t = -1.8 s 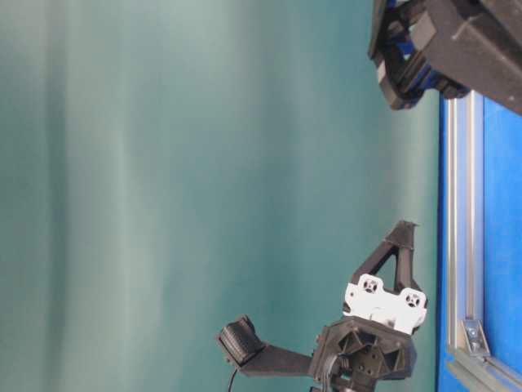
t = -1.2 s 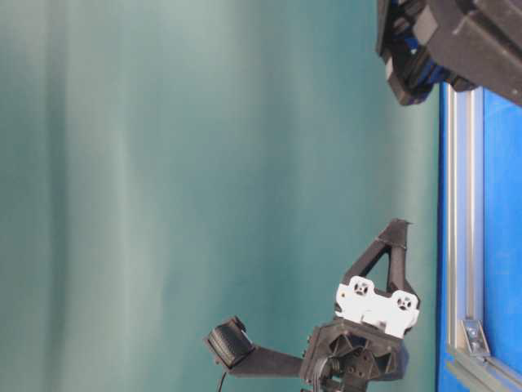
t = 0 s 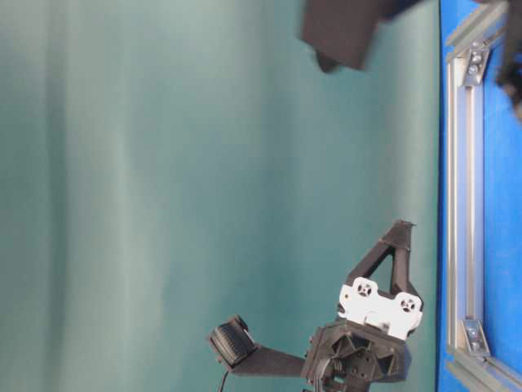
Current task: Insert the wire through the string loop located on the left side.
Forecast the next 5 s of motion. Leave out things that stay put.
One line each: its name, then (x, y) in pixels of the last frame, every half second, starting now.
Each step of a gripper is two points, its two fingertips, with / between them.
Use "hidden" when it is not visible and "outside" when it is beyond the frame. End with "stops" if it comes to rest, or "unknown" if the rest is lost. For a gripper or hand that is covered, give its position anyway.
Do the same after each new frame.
left gripper: (406, 223)/(402, 221) (409, 224)/(405, 222) (413, 226)/(409, 225) (415, 227)/(411, 225) stops

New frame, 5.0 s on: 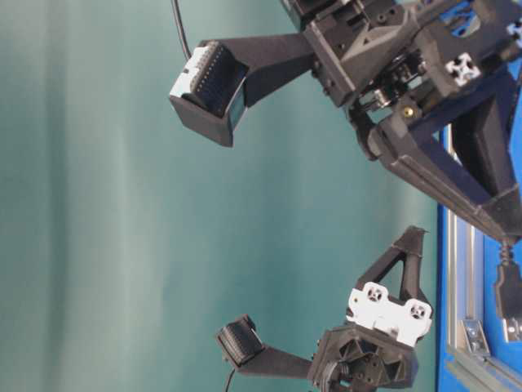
black USB wire: (509, 282) (509, 280) (513, 318) (518, 359) (518, 359) (518, 359) (519, 360) (520, 361) hidden hidden hidden
left gripper: (419, 229)/(415, 227) (419, 229)/(415, 227) (419, 231)/(415, 229) (419, 233)/(415, 231) (419, 233)/(415, 231) (419, 233)/(415, 231) (420, 233)/(416, 232) (421, 234)/(417, 233) (423, 238)/(419, 236) (426, 241)/(421, 240) (427, 247)/(423, 245)
right gripper: (505, 240)/(513, 236) (505, 239)/(513, 235) (512, 279)/(517, 274) (519, 321)/(520, 314) (519, 322)/(520, 315) (519, 322)/(520, 315) (520, 322)/(520, 315) (520, 322)/(520, 315) outside outside outside

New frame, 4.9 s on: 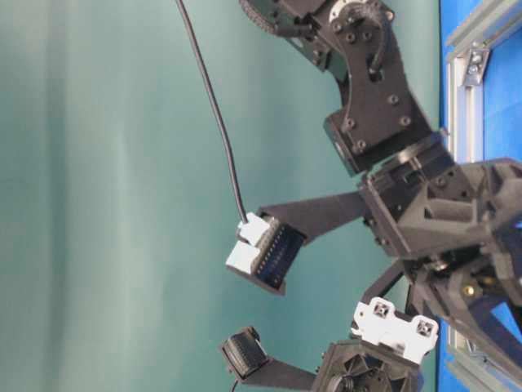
left gripper: (427, 244)/(423, 243) (425, 264)/(421, 262) (423, 284)/(419, 282) outside outside outside outside outside outside outside outside

